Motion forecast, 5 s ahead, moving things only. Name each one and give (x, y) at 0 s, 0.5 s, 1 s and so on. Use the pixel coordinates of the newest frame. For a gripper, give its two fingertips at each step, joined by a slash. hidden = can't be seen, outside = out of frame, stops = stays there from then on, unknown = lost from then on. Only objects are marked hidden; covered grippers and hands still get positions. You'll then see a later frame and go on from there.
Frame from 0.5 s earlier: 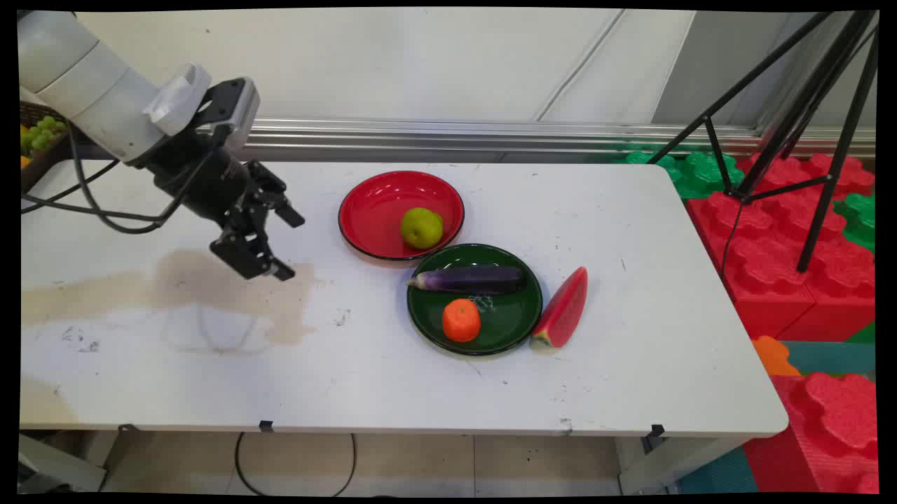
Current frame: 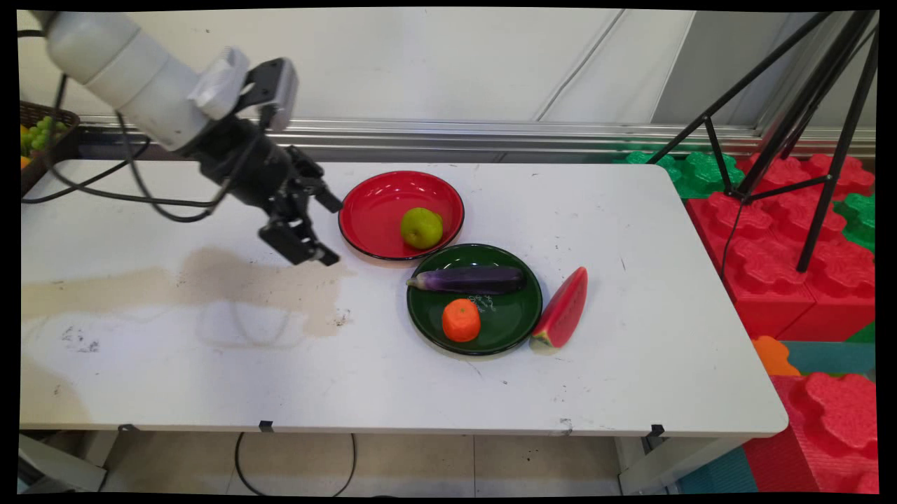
purple eggplant: (471, 280) (471, 280) (471, 280) (471, 280) (471, 278) (472, 274) (472, 270) (468, 251) (441, 228) (383, 230) (323, 255)
robot gripper: (336, 260)/(341, 207) (381, 262)/(380, 211) (426, 263)/(420, 215) (455, 267)/(448, 226) (468, 272)/(461, 239) (470, 274)/(465, 247) (472, 275)/(469, 255) (471, 259)/(468, 241) (442, 235)/(447, 218) (384, 240)/(395, 222) (317, 265)/(331, 246)

